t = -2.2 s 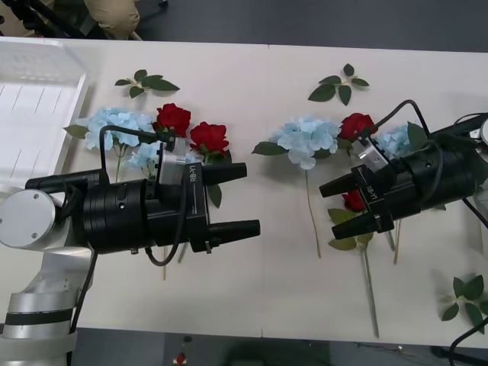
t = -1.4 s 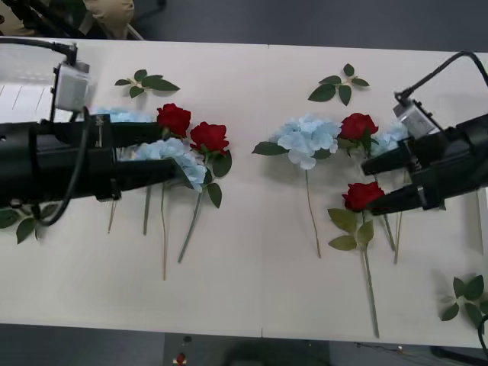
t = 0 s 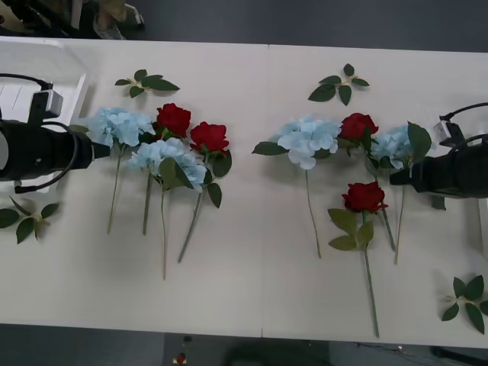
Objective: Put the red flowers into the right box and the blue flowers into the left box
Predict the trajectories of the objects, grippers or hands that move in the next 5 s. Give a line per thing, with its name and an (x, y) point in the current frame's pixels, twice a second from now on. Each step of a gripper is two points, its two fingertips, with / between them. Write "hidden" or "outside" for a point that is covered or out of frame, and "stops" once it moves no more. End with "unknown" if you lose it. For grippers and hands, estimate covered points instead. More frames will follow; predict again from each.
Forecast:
blue hydrangea: (115, 146) (115, 146) (116, 146) (112, 145) (108, 144) (99, 117) (44, 84) (7, 96) (5, 117) (8, 137) (12, 135)
blue hydrangea: (403, 165) (403, 165) (405, 165) (405, 160) (438, 137) (459, 111) (425, 100) (383, 98) (325, 108) (264, 121) (250, 120)
robot's left gripper: (106, 151)/(67, 154) (117, 156)/(80, 160) (126, 155)/(90, 157) (120, 159)/(102, 159) (107, 160)/(107, 160) (99, 137)/(99, 137) (24, 102)/(24, 102) outside outside outside outside
robot's right gripper: (393, 180)/(429, 186) (377, 179)/(411, 185) (398, 187)/(409, 190) (406, 183)/(407, 183) (432, 163)/(433, 163) (469, 136)/(469, 136) (418, 132)/(418, 132) (369, 133)/(369, 133) (300, 148)/(299, 147) (251, 155)/(251, 155) (247, 161)/(247, 160)

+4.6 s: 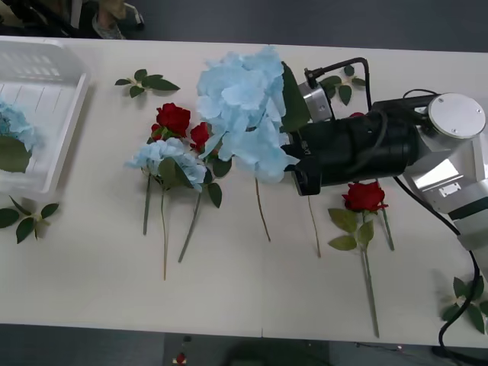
blue hydrangea: (9, 141) (12, 134) (16, 124) (20, 114) stops
blue hydrangea: (252, 124) (250, 119) (234, 116) (213, 116) (213, 116) (214, 115) (214, 114) (215, 113) (195, 99) (136, 69) (43, 47)
robot's left gripper: outside outside (72, 95)/(54, 88) (148, 173)/(135, 148) (204, 189)/(190, 162) (231, 211)/(219, 182) (240, 210)/(236, 198) (238, 200)/(238, 200) (234, 192)/(234, 192) (156, 153)/(155, 153) (12, 121)/(11, 121)
robot's right gripper: (248, 160)/(248, 160) (247, 160)/(247, 160) (231, 151)/(231, 150) (209, 154)/(209, 153) (209, 154)/(209, 153) (209, 153)/(209, 153) (209, 152)/(209, 151) (209, 151)/(210, 150) (219, 162)/(224, 131) (237, 172)/(238, 138) (305, 182)/(314, 167)

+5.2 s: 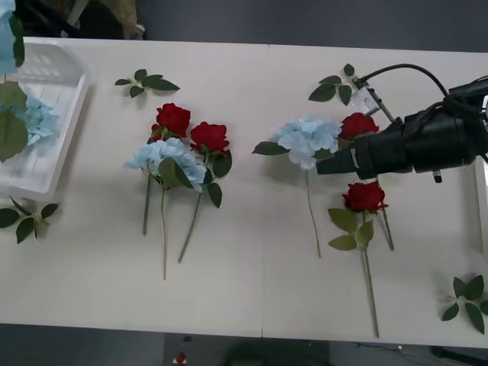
blue hydrangea: (6, 38) hidden (8, 103) (23, 125) (38, 147) stops
red rose: (368, 159) (368, 159) (368, 159) (368, 159) (368, 159) (364, 162) (428, 124) (486, 90) hidden hidden hidden
robot's left gripper: outside outside outside outside outside outside (53, 116)/(22, 103) (131, 162)/(98, 153) (132, 148)/(98, 139) (131, 130)/(100, 129) (150, 133)/(119, 127)
robot's right gripper: (318, 165)/(335, 157) (350, 149)/(380, 149) (362, 167)/(395, 161) (350, 165)/(382, 160) (343, 175)/(372, 168) (361, 171)/(362, 171) (410, 137)/(410, 137) outside outside outside outside

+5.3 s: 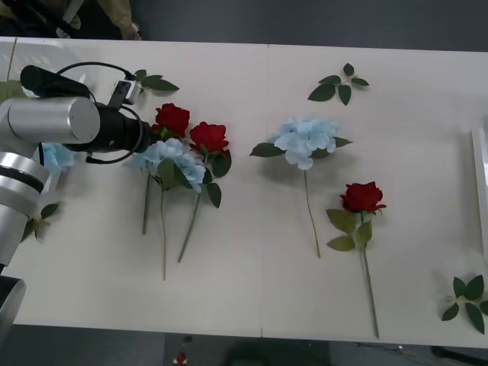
red rose: (163, 146) (156, 147) (149, 148) (155, 87) (178, 65) (256, 84) (335, 91) (360, 103) stops
red rose: (359, 233) (359, 233) (359, 233) (359, 233) (359, 233) (367, 230) (377, 227) (380, 213) stops
robot's left gripper: (159, 140)/(129, 132) (165, 153)/(141, 144) (148, 152)/(148, 152) (145, 104)/(145, 104) (174, 68)/(174, 68) (251, 117)/(251, 117) (325, 110)/(325, 109) (348, 122)/(348, 122) stops
robot's right gripper: outside (466, 176)/outside (407, 221)/(450, 216) (357, 236)/(395, 225) (356, 237)/(393, 229) (355, 240)/(384, 232) (374, 230)/(375, 230) (378, 217)/(378, 216) (394, 195)/(400, 195) (379, 196)/(418, 193) (420, 162)/(458, 151)

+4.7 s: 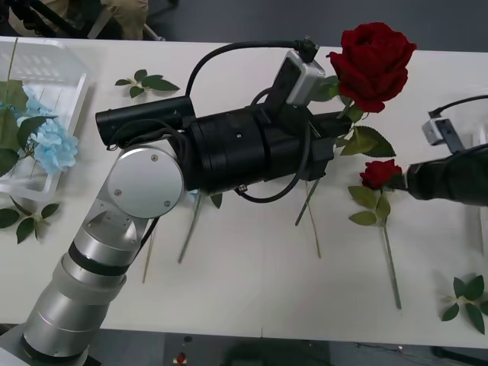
red rose: (360, 101) (360, 101) (360, 101) (360, 101) (360, 101) (358, 101) (354, 100) (372, 107) (371, 98) (394, 112) (473, 120)
robot's left gripper: (348, 120)/(348, 120) (348, 120)/(348, 120) (348, 120)/(348, 120) (348, 120)/(348, 120) (348, 120)/(348, 120) (348, 120)/(348, 120) (348, 119)/(348, 119) (352, 124)/(343, 114) (368, 143)/(330, 98) (373, 112)/(328, 72) (225, 150)/(206, 118)
robot's right gripper: (391, 181)/(429, 173) (426, 162)/(461, 147) (401, 189)/(425, 157) (378, 212)/(389, 179) (308, 210)/(315, 180) (267, 213)/(275, 185) (264, 195)/(265, 194) (265, 189)/(266, 189) (266, 183)/(267, 183) (322, 195)/(323, 194) (435, 199)/(435, 198)

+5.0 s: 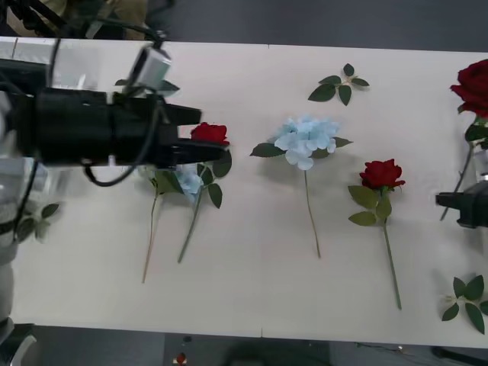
blue hydrangea: (161, 187) (161, 187) (161, 187) (161, 187) (160, 187) (151, 181) (115, 160) (47, 147) (6, 139) hidden hidden
robot's left gripper: (225, 150)/(206, 118) (147, 179)/(121, 166) (138, 201)/(109, 197) (170, 209)/(140, 193) (173, 200)/(146, 185) (158, 191)/(157, 191) (124, 169)/(123, 168) outside outside outside outside
robot's right gripper: (435, 199)/(435, 198) outside outside outside outside outside (443, 202)/(484, 205) (392, 201)/(428, 199) (379, 206)/(413, 204) (363, 205)/(395, 203) (356, 193)/(384, 193)

